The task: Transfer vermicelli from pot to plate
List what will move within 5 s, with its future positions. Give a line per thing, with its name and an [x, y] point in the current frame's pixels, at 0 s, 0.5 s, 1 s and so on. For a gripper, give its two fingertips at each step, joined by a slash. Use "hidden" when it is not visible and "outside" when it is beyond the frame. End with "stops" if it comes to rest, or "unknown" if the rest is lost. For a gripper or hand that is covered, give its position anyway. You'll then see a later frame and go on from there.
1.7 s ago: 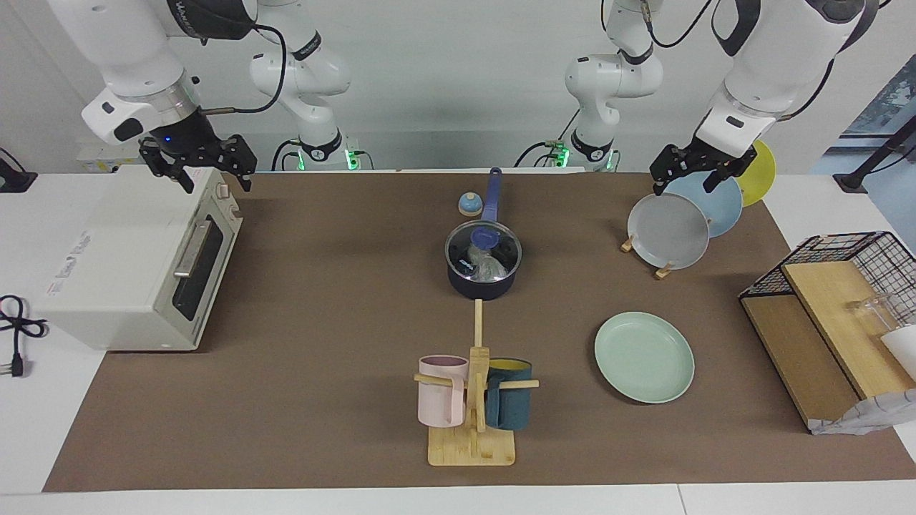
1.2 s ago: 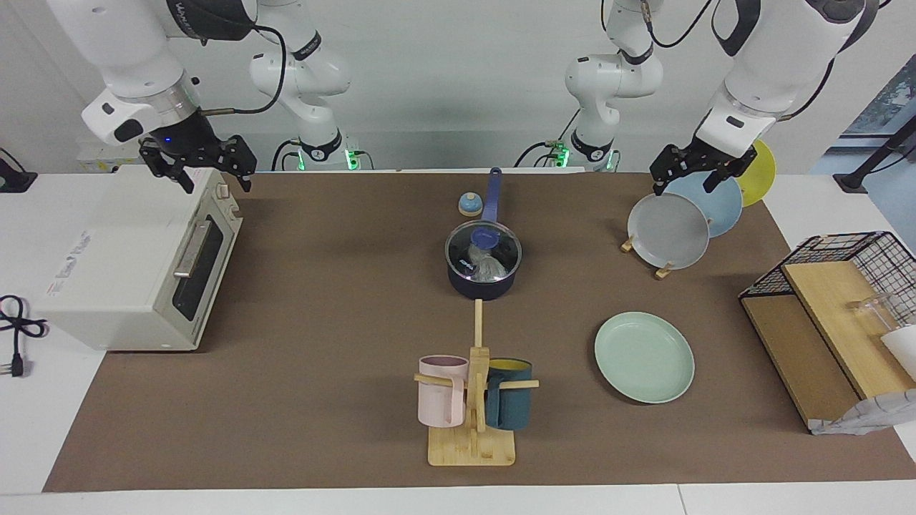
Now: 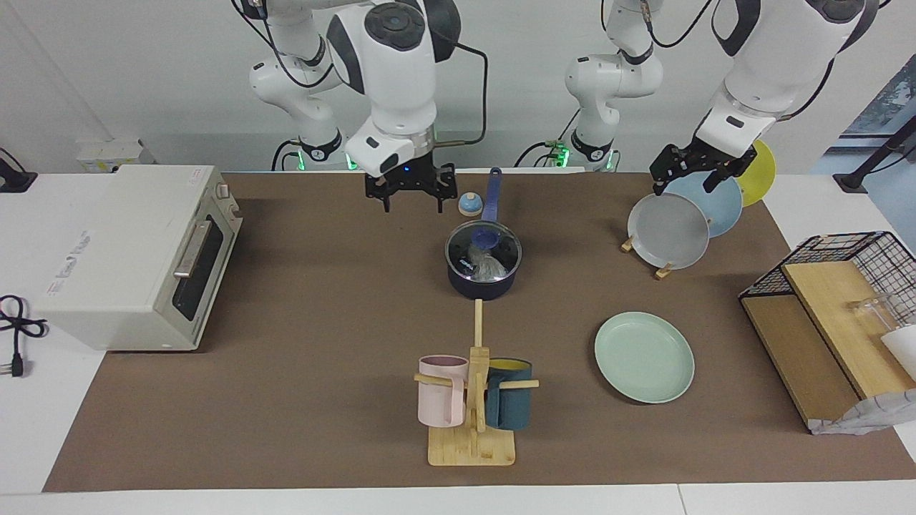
glass lid with blue knob: [484, 250] [484, 250] [484, 250] [484, 250] [484, 250] [484, 250] [484, 250] [484, 250] [473, 251] [435, 261] [343, 293]
robot's left gripper: [660, 192]/[707, 188] [660, 192]/[707, 188] [660, 192]/[707, 188] [660, 191]/[707, 188] [660, 191]/[707, 188] [660, 191]/[707, 188] [660, 192]/[707, 188] [661, 192]/[707, 189] [661, 193]/[708, 189] [657, 193]/[703, 190] [546, 211]/[590, 208]
robot's right gripper: [389, 209]/[438, 210] [458, 227]/[502, 229] [459, 238]/[500, 239] [462, 234]/[502, 234] [463, 236]/[501, 236] [469, 235]/[500, 234] [468, 237]/[500, 236] [469, 240]/[500, 239] [472, 240]/[499, 239] [419, 246]/[450, 245] [324, 280]/[356, 275]

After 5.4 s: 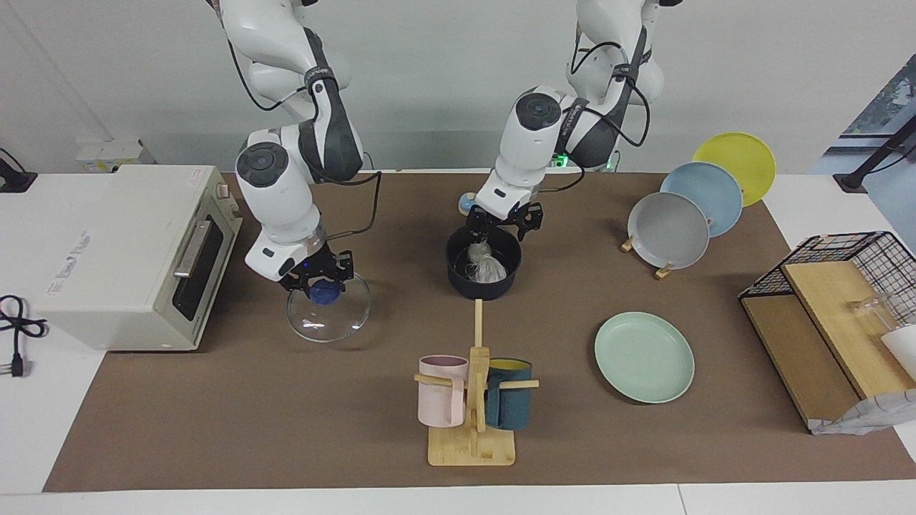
white vermicelli bundle: [485, 265] [485, 265] [485, 265] [485, 264] [508, 261] [607, 269] [674, 318] [652, 347] [651, 356] stops
robot's left gripper: [479, 243]/[517, 241] [475, 258]/[513, 256] [464, 260]/[500, 258] [471, 262]/[488, 262] [492, 245]/[496, 244] [625, 247]/[629, 246] [676, 309]/[681, 308] [653, 336]/[657, 335] [649, 341]/[663, 340] [669, 278]/[713, 276] [680, 184]/[727, 182]
robot's right gripper: [312, 295]/[341, 289] [312, 301]/[340, 296] [310, 303]/[339, 298] [287, 282]/[331, 275] [229, 209]/[280, 205] [215, 196]/[266, 194] [215, 195]/[266, 194] [210, 192]/[261, 191] stops

